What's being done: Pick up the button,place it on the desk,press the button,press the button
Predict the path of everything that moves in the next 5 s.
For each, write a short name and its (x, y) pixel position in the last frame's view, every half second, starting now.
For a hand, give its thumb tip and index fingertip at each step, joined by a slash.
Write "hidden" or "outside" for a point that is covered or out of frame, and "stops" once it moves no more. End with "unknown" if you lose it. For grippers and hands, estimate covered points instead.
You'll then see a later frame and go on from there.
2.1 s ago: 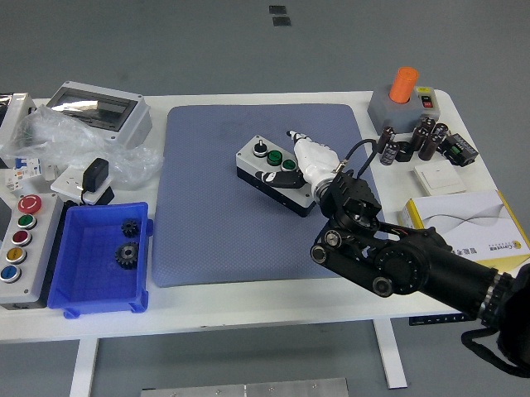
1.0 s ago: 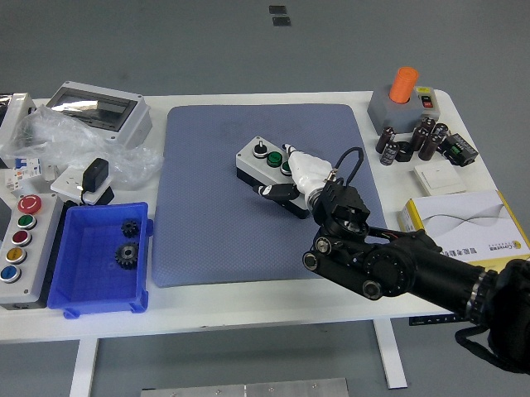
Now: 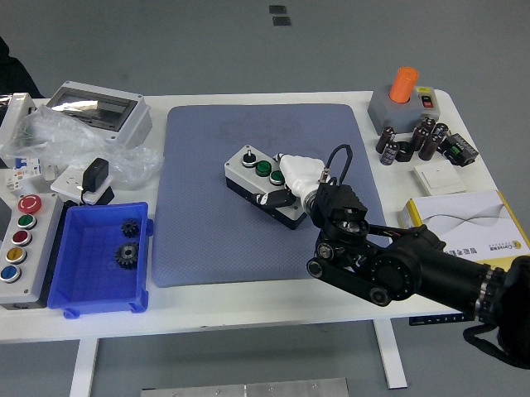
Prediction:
grey push-button control box: (268, 186) (274, 172) (270, 175) (262, 190) (266, 193) (272, 193) (278, 195) (280, 194) stops
white five-fingered robot hand: (257, 198)/(276, 158) (267, 188)/(277, 141) (269, 197)/(266, 145) (263, 214)/(252, 163) (267, 215)/(256, 166) (271, 214)/(261, 166) (277, 214)/(267, 168) (283, 212)/(269, 167) (292, 210)/(272, 163) (301, 209)/(276, 157) (306, 209)/(280, 156)

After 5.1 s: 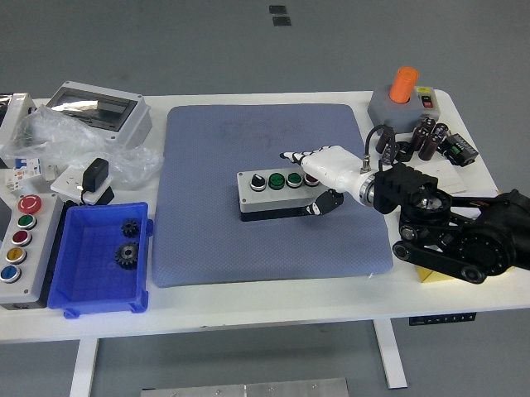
white five-fingered robot hand: (306, 209)/(281, 156) (305, 206)/(285, 150) (357, 177)/(352, 115) (335, 206)/(319, 158) (334, 189)/(316, 168) (333, 201)/(317, 178) (332, 194)/(316, 167) (347, 141)/(346, 105) (372, 93)/(393, 44) outside outside

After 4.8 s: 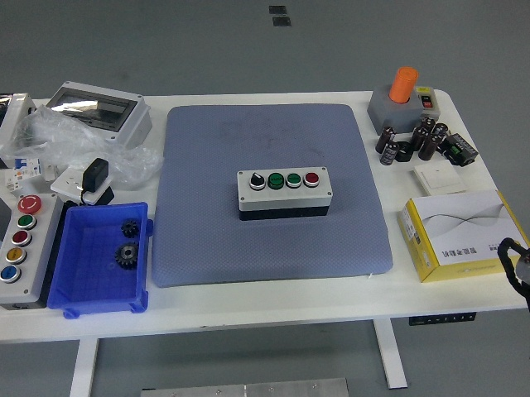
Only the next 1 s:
white five-fingered robot hand: outside (528, 106)/(528, 73) (528, 102)/(502, 77)

